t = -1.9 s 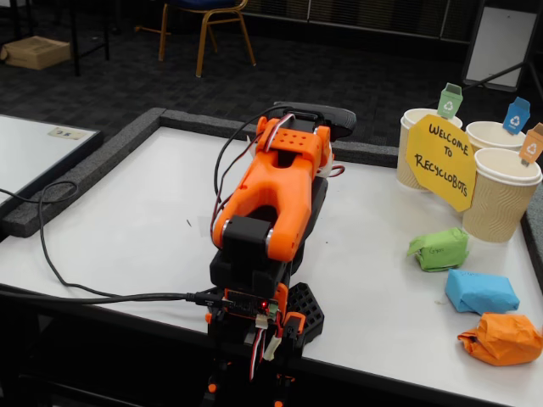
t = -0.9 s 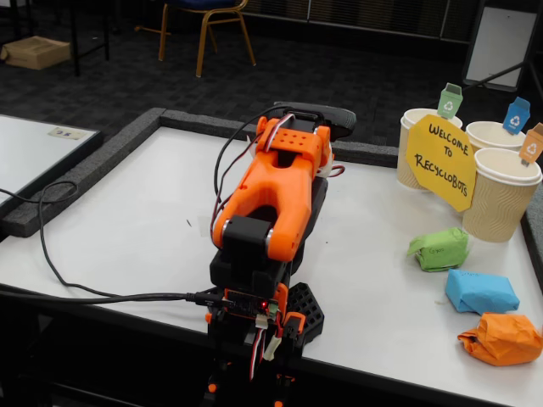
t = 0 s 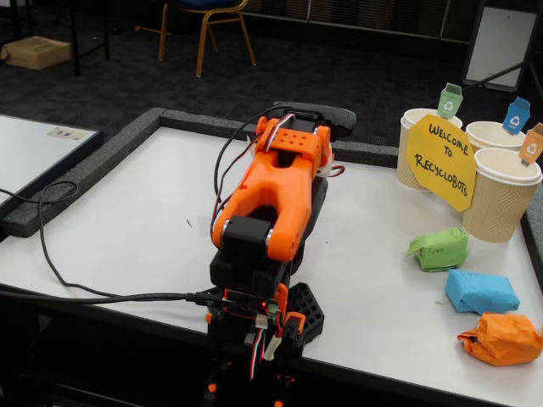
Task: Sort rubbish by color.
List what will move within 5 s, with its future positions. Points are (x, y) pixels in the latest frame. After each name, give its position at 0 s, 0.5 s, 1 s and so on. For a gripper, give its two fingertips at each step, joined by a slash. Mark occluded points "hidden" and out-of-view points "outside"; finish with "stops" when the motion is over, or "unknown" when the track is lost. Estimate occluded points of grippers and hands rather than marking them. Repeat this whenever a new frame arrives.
gripper: (308, 215)/(308, 215) (308, 215)/(308, 215) (308, 215)/(308, 215) (308, 215)/(308, 215) (307, 215)/(307, 215) (306, 214)/(306, 214) (311, 202)/(315, 193) (327, 126)/(331, 115) (332, 83)/(336, 72) (356, 81)/(361, 69) (409, 113)/(418, 102)

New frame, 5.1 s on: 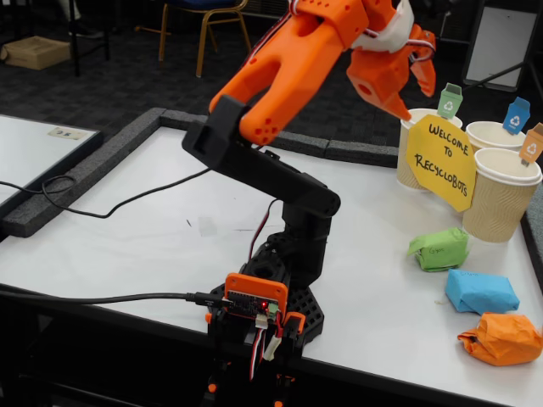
green crumpled paper packet: (440, 249) (440, 249) (440, 249) (440, 249) (440, 249) (440, 249) (440, 249) (440, 249) (441, 250) (445, 252) (457, 237)
gripper: (413, 121)/(422, 111) (450, 144)/(462, 135) (491, 189)/(510, 178) (468, 207)/(489, 199) (444, 190)/(461, 182) (464, 188)/(481, 179) (465, 216)/(481, 206) (454, 240)/(456, 227) (445, 261)/(442, 244) (446, 263)/(444, 256) (450, 255)/(449, 252)

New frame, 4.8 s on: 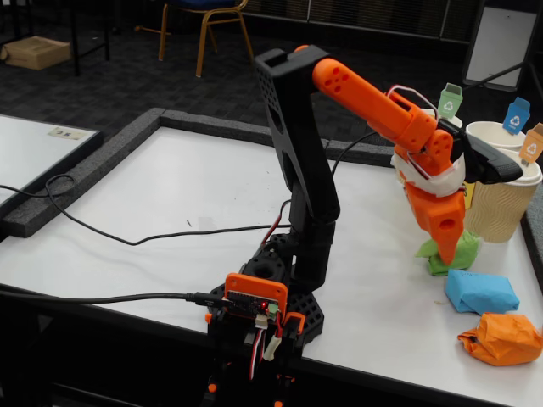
green crumpled paper packet: (451, 253) (467, 213) (482, 166) (495, 131) (476, 107) (460, 85) (455, 67) (451, 50) (451, 57) hidden hidden
gripper: (450, 260)/(449, 257) (461, 224)/(460, 220) (469, 175)/(471, 171) (478, 141)/(480, 138) (464, 89)/(464, 85) (469, 90)/(468, 87) (451, 54)/(449, 51) (457, 39)/(455, 36) (462, 68)/(460, 66) (468, 78)/(462, 70) (473, 82)/(465, 71)

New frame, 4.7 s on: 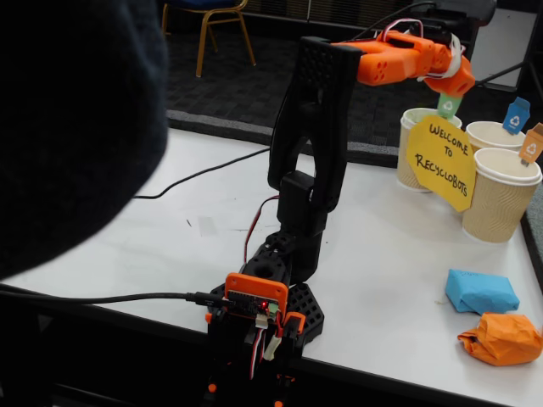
gripper: (473, 82)/(464, 71) (471, 86)/(470, 84) (455, 47)/(455, 47) (409, 30)/(409, 30) (402, 71)/(402, 71) (432, 74)/(432, 74) (454, 86)/(454, 86) (497, 141)/(497, 141) (516, 195)/(517, 195) (536, 232)/(536, 232) (480, 271)/(480, 271)

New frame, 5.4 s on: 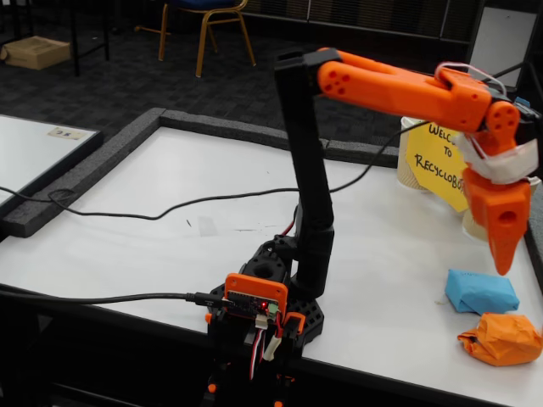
blue paper packet: (481, 292) (481, 292) (481, 292) (491, 286) (501, 279) (522, 200) (520, 121) (509, 62) (497, 26) (493, 31) (466, 48)
gripper: (501, 270)/(501, 270) (498, 281)/(493, 262) (487, 291)/(481, 267) (474, 307)/(471, 285) (485, 294)/(484, 289) (517, 220)/(515, 215) (508, 139)/(508, 133) (496, 84)/(497, 77) (491, 40)/(490, 33) (487, 47)/(483, 41) (472, 82)/(469, 77)

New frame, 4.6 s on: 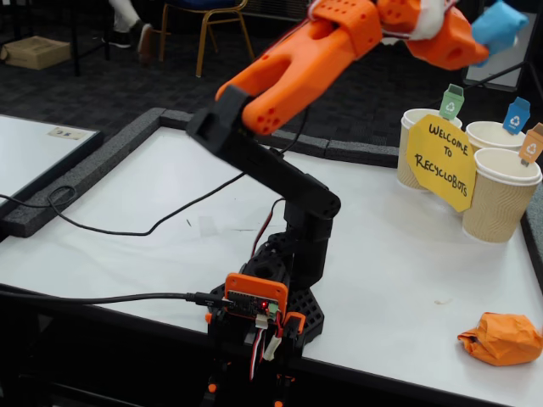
blue paper packet: (493, 34) (459, 52) (426, 70) (453, 70) (480, 70) (507, 70) hidden hidden hidden hidden hidden
gripper: (488, 58)/(485, 52) (461, 88)/(458, 83) (426, 87)/(422, 83) (437, 74)/(433, 69) (474, 94)/(471, 90) (506, 82)/(502, 78) (511, 96)/(508, 91) (521, 102)/(511, 89) (518, 107)/(513, 101) (497, 69)/(497, 69) (428, 62)/(428, 62)

